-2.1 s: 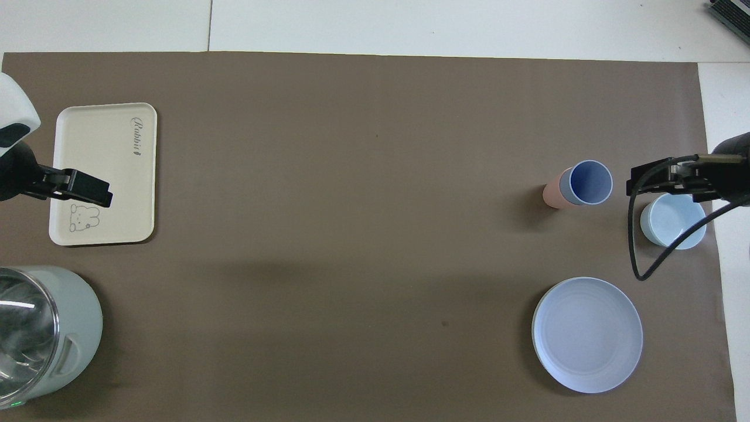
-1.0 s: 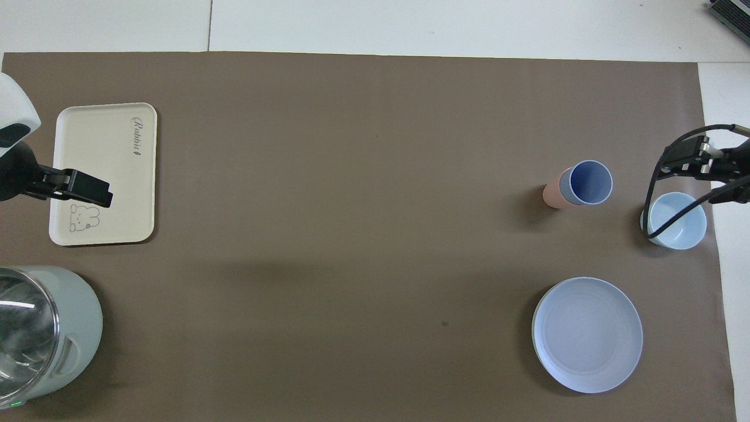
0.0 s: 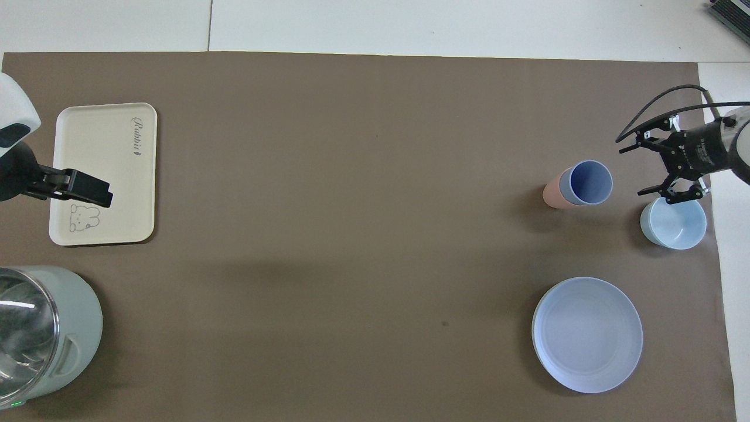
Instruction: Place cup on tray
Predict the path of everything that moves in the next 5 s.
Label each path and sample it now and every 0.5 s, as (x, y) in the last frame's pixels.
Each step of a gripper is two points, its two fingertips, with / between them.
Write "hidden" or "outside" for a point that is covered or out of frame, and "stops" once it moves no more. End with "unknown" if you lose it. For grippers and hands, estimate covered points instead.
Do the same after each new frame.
blue cup: (582, 185) (582, 185) (580, 183) (578, 181) (546, 185) (505, 186) (411, 179) (375, 180) (368, 180) (371, 179) (371, 174)
pink cup: (570, 190) (570, 190) (568, 188) (567, 186) (536, 191) (497, 193) (412, 184) (380, 184) stops
robot's left gripper: (101, 200)/(40, 193) (101, 200)/(40, 193) (101, 200)/(40, 193) (101, 200)/(40, 193) (101, 200)/(40, 193) (101, 200)/(40, 193) (105, 199)/(43, 193) (218, 170)/(158, 184) (325, 165)/(271, 191) (357, 173)/(326, 187) (351, 177)/(344, 180)
robot's right gripper: (640, 189)/(623, 151) (604, 192)/(591, 157) (578, 203)/(567, 169) (559, 206)/(550, 173) (521, 216)/(511, 185) (467, 216)/(458, 181) (411, 212)/(408, 174) (377, 211)/(376, 171) (375, 211)/(374, 172) (378, 210)/(377, 170) (379, 207)/(379, 167)

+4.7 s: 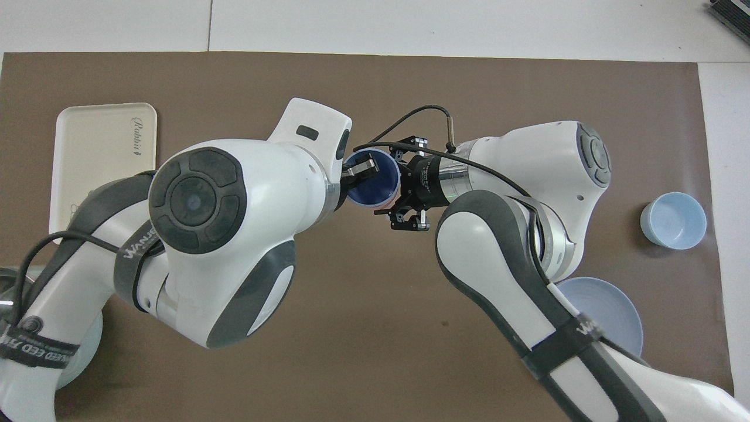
blue cup: (371, 178) (370, 172) (311, 145) (240, 125) (123, 146) (98, 175) (110, 181) stops
pink cup: (376, 182) (377, 181) (387, 174) (408, 166) (493, 155) (565, 180) (571, 188) (575, 190) stops
robot's left gripper: (360, 173)/(334, 185) (349, 177)/(344, 180) (332, 170)/(328, 172) (204, 126)/(201, 128) (94, 147)/(91, 147) (74, 173)/(71, 173) (91, 180)/(85, 181) (100, 164)/(58, 165) (124, 175)/(70, 165) (123, 188)/(63, 180) (102, 190)/(40, 185)
robot's right gripper: (378, 209)/(377, 170) (379, 207)/(379, 167) (381, 206)/(381, 166) (408, 191)/(410, 152) (486, 181)/(490, 145) (551, 202)/(552, 169) (559, 209)/(561, 177) (564, 211)/(565, 179) (566, 216)/(568, 178) (582, 212)/(584, 171) (641, 207)/(631, 166)

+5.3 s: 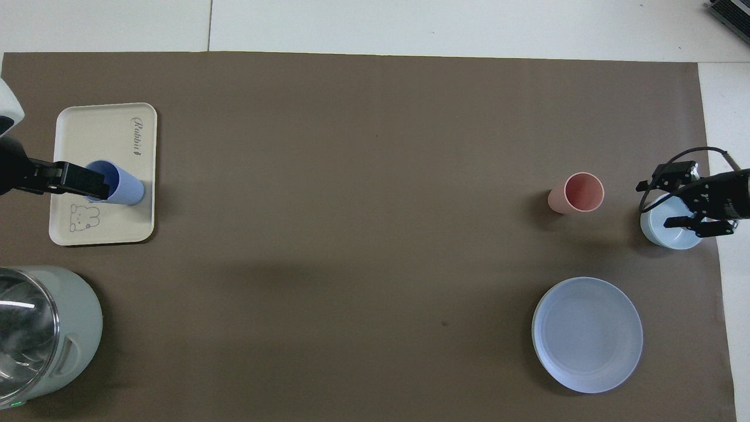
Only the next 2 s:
robot's right gripper: (664, 220)/(639, 187) (656, 221)/(608, 208) (643, 198)/(585, 200) (683, 184)/(615, 184) (686, 199)/(622, 192)

